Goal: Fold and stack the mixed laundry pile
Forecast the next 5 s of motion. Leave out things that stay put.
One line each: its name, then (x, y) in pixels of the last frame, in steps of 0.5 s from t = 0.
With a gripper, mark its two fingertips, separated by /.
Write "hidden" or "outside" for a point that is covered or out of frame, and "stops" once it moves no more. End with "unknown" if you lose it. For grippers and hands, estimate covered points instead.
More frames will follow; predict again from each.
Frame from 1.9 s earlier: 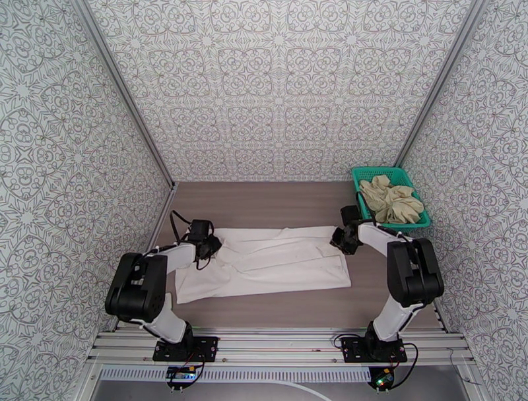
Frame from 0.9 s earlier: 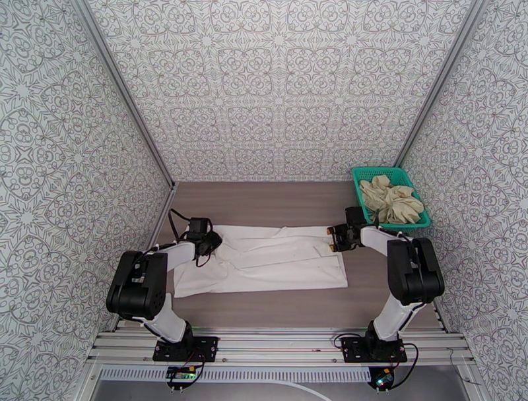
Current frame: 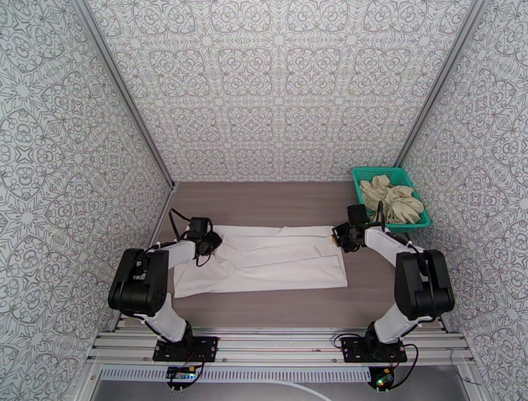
white shirt: (259, 260) (259, 260) (259, 260) (259, 260) (259, 260) (259, 260) (262, 257) (269, 251) (276, 244) stops
left gripper: (218, 245)/(216, 247) (217, 241)/(214, 244) (216, 229)/(209, 236) (213, 232)/(208, 238) (211, 234)/(207, 240) (210, 231)/(206, 238) (214, 226)/(211, 232) (223, 217)/(220, 221) (231, 209)/(230, 211) (243, 199)/(242, 201) (240, 193)/(237, 198)
right gripper: (333, 236)/(336, 242) (335, 235)/(340, 243) (331, 228)/(340, 237) (327, 230)/(332, 235) (328, 231)/(332, 235) (325, 231)/(330, 235) (319, 236)/(325, 241) (319, 252)/(325, 256) (319, 267)/(324, 271) (314, 280)/(319, 283) (301, 280)/(304, 284)

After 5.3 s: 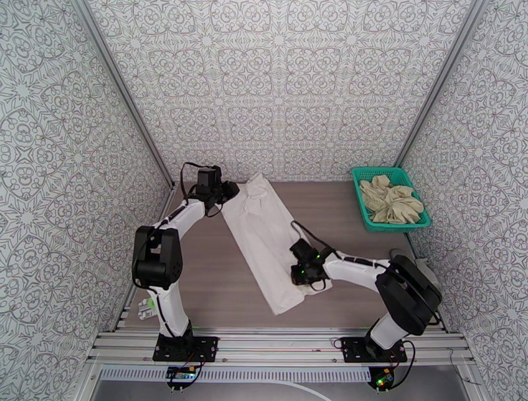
white shirt: (271, 244) (264, 261) (266, 267) (269, 263) stops
left gripper: (238, 190)/(233, 197) (243, 207)/(241, 210) (260, 211)/(258, 213) (270, 205)/(268, 206) (268, 195)/(265, 199) (257, 198)/(253, 203) (253, 200)/(251, 206) (255, 205)/(253, 208) (256, 206)/(254, 208) (256, 205)/(254, 207) (250, 237)/(249, 241)
right gripper: (293, 280)/(296, 283) (277, 300)/(281, 304) (280, 286)/(284, 291) (285, 270)/(289, 276) (270, 299)/(275, 305) (262, 319)/(267, 325) (263, 322)/(268, 328) (263, 325)/(267, 330) (264, 328)/(268, 333) (264, 330)/(269, 335) (279, 326)/(289, 331)

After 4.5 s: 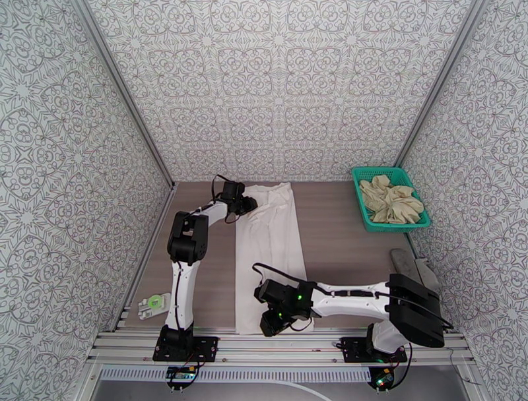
white shirt: (271, 263) (270, 263) (270, 263) (270, 263) (270, 263) (270, 263) (269, 252) (267, 233) (267, 226) stops
left gripper: (256, 205)/(254, 207) (250, 237)/(249, 241) (245, 268)/(243, 274) (240, 300)/(238, 310) (243, 317)/(237, 331) (244, 323)/(239, 330) (241, 300)/(239, 303) (239, 257)/(238, 259) (239, 229)/(238, 232) (239, 221)/(238, 224) (240, 220)/(238, 222)
right gripper: (264, 330)/(269, 335) (279, 326)/(289, 331) (293, 323)/(309, 326) (304, 320)/(324, 323) (304, 323)/(323, 324) (307, 325)/(318, 326) (302, 298)/(307, 300) (294, 252)/(296, 254) (291, 225)/(293, 228) (289, 218)/(292, 220) (288, 216)/(291, 218)

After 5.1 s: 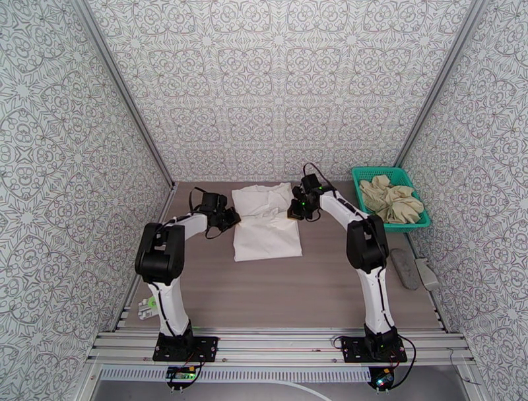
white shirt: (266, 223) (266, 222) (266, 222) (266, 222) (266, 222) (266, 222) (266, 222) (266, 222) (266, 222) (267, 223) (269, 239)
left gripper: (240, 219)/(238, 222) (235, 214)/(230, 221) (239, 212)/(231, 221) (253, 220)/(247, 227) (255, 216)/(249, 223) (247, 206)/(240, 214) (239, 218)/(233, 226) (238, 258)/(230, 267) (239, 257)/(234, 263) (239, 257)/(238, 259) (238, 272)/(238, 274)
right gripper: (288, 215)/(291, 218) (288, 211)/(296, 216) (290, 212)/(301, 218) (285, 215)/(297, 221) (283, 206)/(294, 213) (290, 204)/(301, 212) (297, 220)/(309, 227) (299, 251)/(312, 260) (298, 251)/(305, 257) (298, 252)/(301, 255) (306, 268)/(308, 270)

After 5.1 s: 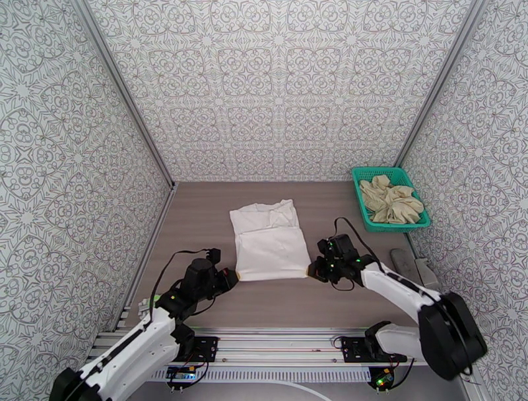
white shirt: (269, 243) (266, 229) (264, 223) stops
left gripper: (238, 276)/(238, 278) (230, 238)/(229, 240) (229, 210)/(229, 212) (233, 202)/(232, 205) (226, 198)/(219, 207) (237, 206)/(229, 215) (239, 210)/(233, 219) (226, 218)/(219, 227) (215, 232)/(204, 247) (214, 231)/(204, 247) (218, 231)/(210, 244)
right gripper: (308, 271)/(309, 274) (299, 221)/(300, 224) (290, 200)/(293, 203) (289, 200)/(295, 205) (296, 197)/(306, 205) (292, 205)/(301, 213) (296, 210)/(305, 218) (276, 221)/(283, 229) (240, 239)/(240, 246) stops

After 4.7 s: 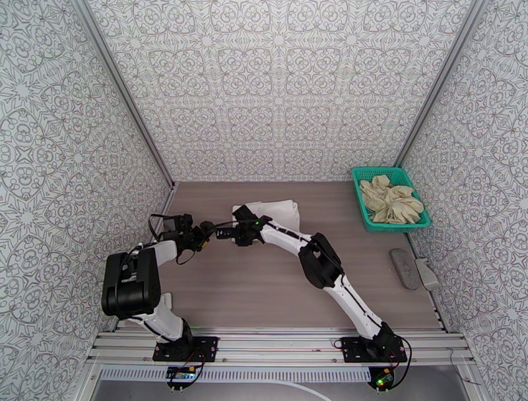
white shirt: (266, 220) (265, 222) (265, 223) (264, 224) (241, 218) (218, 211) (195, 204) stops
beige garment: (391, 201) (391, 201) (391, 201) (391, 201) (391, 201) (391, 201) (391, 201) (390, 201) (390, 201) (387, 199) (372, 187)
left gripper: (214, 230)/(204, 247) (221, 231)/(214, 243) (229, 231)/(224, 239) (236, 232)/(234, 235) (218, 219)/(216, 222) (199, 206)/(197, 208) (181, 193)/(179, 195) (207, 202)/(206, 206) (234, 212)/(232, 217) (243, 213)/(242, 221) (238, 214)/(237, 222)
right gripper: (236, 238)/(237, 244) (237, 239)/(238, 245) (238, 240)/(238, 245) (238, 242)/(239, 245) (263, 232)/(264, 236) (288, 221)/(289, 227) (314, 211)/(314, 219) (339, 209)/(344, 215) (365, 207)/(374, 212) (378, 200)/(382, 202) (368, 169)/(371, 171)

